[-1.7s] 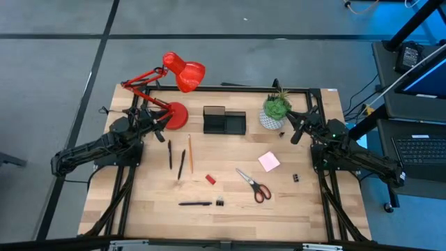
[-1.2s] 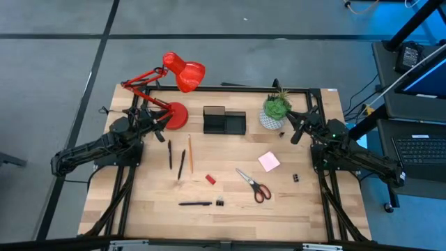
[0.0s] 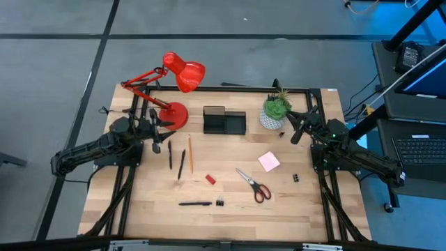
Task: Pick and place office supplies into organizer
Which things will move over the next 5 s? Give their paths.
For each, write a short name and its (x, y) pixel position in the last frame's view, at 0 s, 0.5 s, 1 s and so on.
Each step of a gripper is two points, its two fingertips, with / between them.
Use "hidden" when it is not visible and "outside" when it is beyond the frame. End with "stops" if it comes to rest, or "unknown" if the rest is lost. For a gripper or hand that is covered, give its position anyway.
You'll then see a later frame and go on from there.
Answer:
robot's left gripper: (176, 125)/(176, 132) (177, 129)/(177, 138) (191, 134)/(191, 143) (204, 146)/(203, 155) (214, 161)/(212, 170) (214, 174)/(211, 182) (214, 175)/(210, 183) (213, 177)/(210, 184) (212, 177)/(210, 182) (214, 178)/(212, 182) (215, 175)/(214, 179)

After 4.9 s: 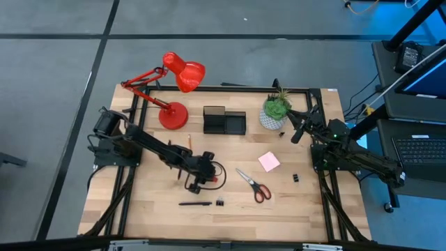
red eraser: (213, 178) (216, 148) (215, 130) (214, 126) (213, 129) hidden hidden hidden (213, 130) stops
robot's left gripper: (215, 176)/(213, 180) (217, 145)/(217, 149) (214, 128)/(215, 132) (213, 124)/(214, 128) (214, 125)/(214, 129) (214, 124)/(214, 128) (214, 124)/(214, 129) (216, 127)/(218, 132) (199, 136)/(202, 141) (190, 135)/(194, 137) (188, 135)/(193, 136)

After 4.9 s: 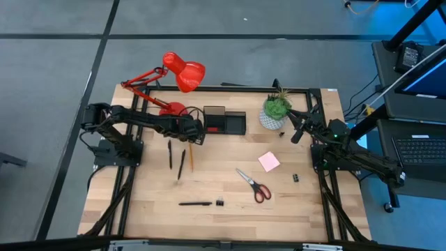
orange pencil: (191, 153) (191, 153) (191, 153) (191, 153) (183, 152) (177, 151) (175, 151) (174, 151) (174, 151) (175, 151) (182, 152)
black pen: (182, 165) (182, 165) (182, 165) (182, 165) (172, 162) (164, 158) (162, 155) (161, 153) stops
robot's left gripper: (189, 136)/(193, 137) (186, 135)/(190, 135) (187, 136)/(192, 136) (186, 138)/(191, 139) (185, 141)/(187, 142) (189, 147)/(189, 147) (190, 149)/(191, 150) (193, 147)/(194, 150) stops

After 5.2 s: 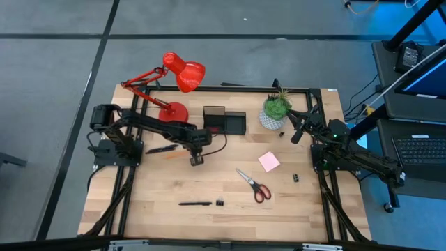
orange pencil: (184, 153) hidden hidden hidden (214, 112) stops
robot's left gripper: (201, 149)/(201, 149) (225, 141)/(225, 142) (228, 109)/(228, 110) (227, 98)/(227, 98) (228, 101)/(228, 102) (228, 104)/(228, 105) (227, 103)/(229, 106) (223, 120)/(224, 123) (193, 141)/(193, 145) (181, 147)/(182, 149) (179, 141)/(179, 144)

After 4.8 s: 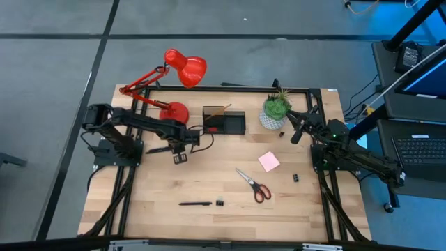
black pen: (160, 151) (160, 151) (160, 151) (160, 151) (160, 151) (162, 158) stops

